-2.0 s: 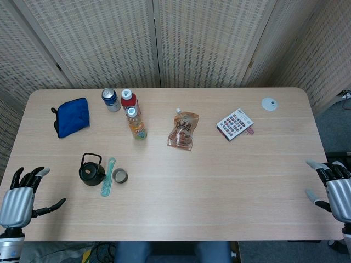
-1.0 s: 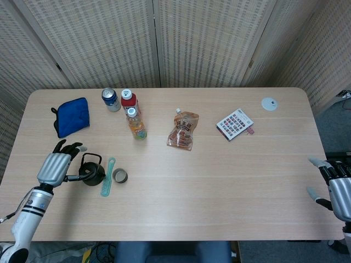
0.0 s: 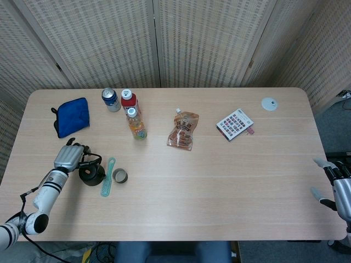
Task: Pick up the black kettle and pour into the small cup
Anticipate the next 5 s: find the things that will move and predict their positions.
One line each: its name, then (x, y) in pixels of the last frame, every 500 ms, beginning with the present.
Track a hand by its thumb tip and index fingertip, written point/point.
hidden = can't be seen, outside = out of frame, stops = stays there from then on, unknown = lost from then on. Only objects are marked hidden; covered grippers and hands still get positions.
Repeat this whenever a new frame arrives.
black kettle: (92, 172) (92, 172) (91, 173) (91, 175) (91, 175) (91, 175) (91, 175) (91, 176) (91, 178) stops
left robot hand: (100, 160)/(90, 152) (103, 160)/(91, 154) (96, 166)/(86, 158) (87, 180)/(78, 169) (86, 195)/(84, 165) (96, 201)/(92, 178) (95, 203)/(90, 183) (97, 205)/(91, 185) (97, 207)/(91, 187) (96, 209)/(90, 189) (97, 209)/(87, 193)
right robot hand: (312, 187)/(313, 158) (312, 188)/(314, 159) (311, 187)/(313, 158) (310, 186)/(312, 157) (318, 180)/(321, 149) (321, 176)/(324, 144) (319, 176)/(323, 144) (321, 177)/(324, 145) (323, 177)/(326, 146) (324, 178)/(328, 147) (325, 178)/(330, 147)

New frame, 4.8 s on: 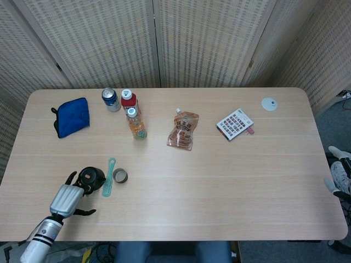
black kettle: (90, 180) (90, 181) (91, 182) (88, 183) (84, 181) (86, 177) (92, 174) (97, 170) (97, 167) (97, 166) (99, 165)
left robot hand: (96, 210)/(88, 191) (98, 208)/(86, 196) (102, 200)/(86, 193) (101, 187)/(84, 185) (94, 177)/(80, 179) (94, 171)/(82, 175) (99, 167)/(89, 172) (106, 165)/(95, 168) (108, 163)/(98, 166) (111, 163)/(100, 165) (114, 164)/(103, 166)
right robot hand: (325, 178)/(329, 147) (326, 178)/(331, 147) (328, 177)/(333, 146) (329, 176)/(336, 145) (331, 177)/(337, 146) (333, 179)/(340, 147) (335, 180)/(343, 148) (337, 181)/(345, 149) (339, 182)/(347, 150) stops

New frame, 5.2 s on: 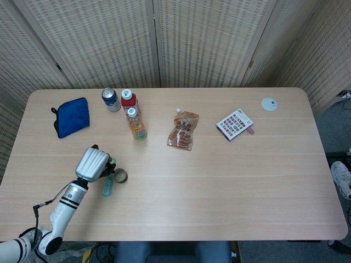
black kettle: (100, 165) (98, 164) (95, 163) (92, 163) (91, 162) (90, 162) (92, 163) (99, 166) (102, 167) (99, 164) (90, 162)
left robot hand: (115, 165)/(104, 166) (113, 163)/(103, 165) (112, 163)/(102, 165) (111, 163)/(101, 165) (111, 163)/(101, 166) (111, 164)/(101, 166) (113, 165)/(103, 167) (115, 164)/(104, 166) (115, 160)/(103, 162) (109, 154)/(94, 159) (101, 151)/(85, 156)

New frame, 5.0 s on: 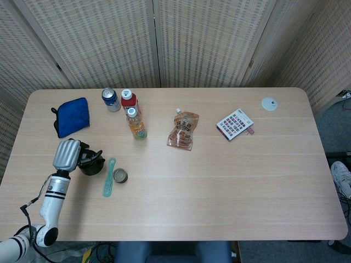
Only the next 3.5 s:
left robot hand: (101, 151)/(85, 156) (96, 150)/(80, 155) (97, 153)/(81, 158) (98, 156)/(83, 158) (97, 155)/(85, 156) (95, 154)/(85, 144) (88, 155)/(79, 132) (87, 166)/(71, 138)
right robot hand: outside (342, 182)/(350, 151) (341, 182)/(349, 150) (342, 182)/(350, 150) (342, 182)/(350, 151) (342, 182)/(350, 151) (339, 183)/(346, 151) (327, 184)/(331, 154)

